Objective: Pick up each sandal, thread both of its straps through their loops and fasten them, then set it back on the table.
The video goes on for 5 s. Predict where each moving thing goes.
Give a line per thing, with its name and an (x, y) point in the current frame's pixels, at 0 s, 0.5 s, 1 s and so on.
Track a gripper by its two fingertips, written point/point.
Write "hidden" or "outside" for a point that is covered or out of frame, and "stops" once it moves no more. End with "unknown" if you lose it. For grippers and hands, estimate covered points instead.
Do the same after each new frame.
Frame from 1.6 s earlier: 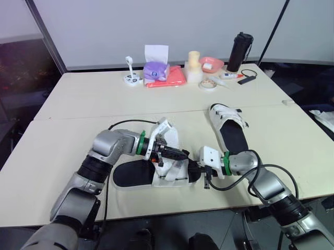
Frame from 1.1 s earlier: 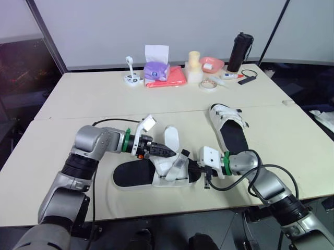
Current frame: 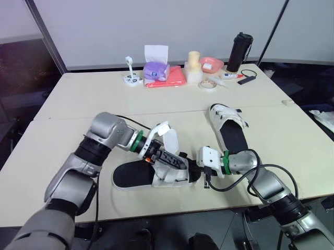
left gripper: (186, 167)/(186, 168) (187, 166)/(187, 167) (185, 161)/(185, 162) (173, 144)/(173, 145) (162, 140)/(162, 141) (161, 145)/(161, 146) (163, 149)/(163, 151) (157, 145)/(158, 146) (152, 141)/(152, 142) (160, 145)/(161, 146) (164, 151)/(165, 152)

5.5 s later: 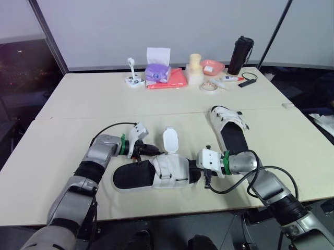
left gripper: (161, 152)/(161, 154) (161, 133)/(161, 134) (166, 133)/(166, 135) (186, 130)/(185, 131) (191, 114)/(190, 115) (190, 106)/(190, 107) (186, 132)/(187, 133) (189, 154)/(189, 156) (195, 174)/(193, 178) (189, 181)/(189, 191) (176, 181)/(181, 198)

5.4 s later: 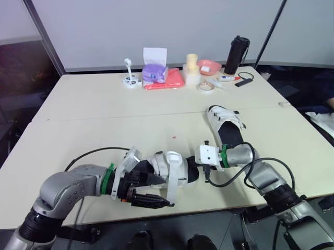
white sandal with black insole: (156, 171) (157, 170) (163, 166) (161, 164) (159, 165) (165, 165) (164, 164) (162, 163) (160, 162) (155, 162) (154, 161)
left gripper: (166, 181)/(174, 204) (166, 191)/(173, 212) (168, 184)/(176, 205) (165, 183)/(173, 201) (169, 182)/(169, 184) (168, 191)/(168, 192) (167, 190)/(167, 191) (167, 188)/(167, 190) (167, 187)/(167, 189) (169, 186)/(169, 188) (172, 176)/(172, 178)
right gripper: (179, 162)/(179, 166) (180, 162)/(180, 166) (185, 168)/(185, 172) (183, 169)/(183, 173) (182, 170)/(182, 174) (190, 190)/(190, 192) (188, 191)/(188, 192) (186, 191)/(187, 193) (186, 190)/(186, 192) (190, 182)/(190, 183) (186, 176)/(186, 178)

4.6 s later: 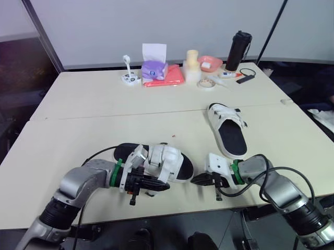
left gripper: (170, 185)/(170, 187) (173, 174)/(173, 176) (176, 162)/(176, 164) (179, 150)/(179, 152) (179, 152)/(179, 154) (180, 154)/(180, 155) (181, 155)/(180, 156) (179, 156)/(179, 157) (178, 157)/(178, 159) (179, 160)/(179, 161) (180, 163)/(180, 165)
right gripper: (190, 180)/(190, 182) (185, 175)/(185, 177) (179, 170)/(179, 173) (174, 165)/(174, 169) (175, 166)/(175, 170) (176, 167)/(176, 171) (176, 167)/(176, 171) stops

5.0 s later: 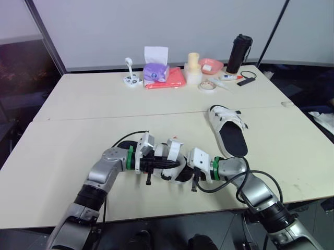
left gripper: (180, 163)/(180, 165) (179, 163)/(179, 165) (178, 165)/(178, 166) (172, 172)/(172, 174) (175, 171)/(174, 173) (172, 176)/(171, 181) (162, 174)/(162, 190) (156, 173)/(157, 198) (163, 173)/(166, 196) (169, 178)/(173, 196) (161, 197)/(160, 199)

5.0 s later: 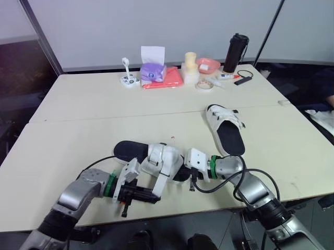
white sandal with black insole: (153, 161) (152, 162) (152, 162) (152, 160) (152, 160) (152, 160) (152, 160) (152, 160) (156, 160) (150, 166) (147, 180)
left gripper: (161, 197)/(160, 199) (158, 197)/(157, 199) (164, 169)/(163, 171) (178, 153)/(177, 156) (178, 155)/(177, 156) (167, 136)/(171, 144) (156, 118)/(164, 131) (144, 135)/(146, 140) (147, 153)/(146, 155) (148, 167)/(147, 169) (150, 178)/(149, 181)
right gripper: (173, 170)/(173, 174) (172, 171)/(172, 174) (172, 171)/(172, 174) (173, 171)/(173, 174) (173, 171)/(173, 174) (173, 171)/(173, 174) (172, 171)/(172, 174) (172, 171)/(172, 174) (178, 171)/(178, 174) (182, 172)/(182, 174) (183, 167)/(183, 170)

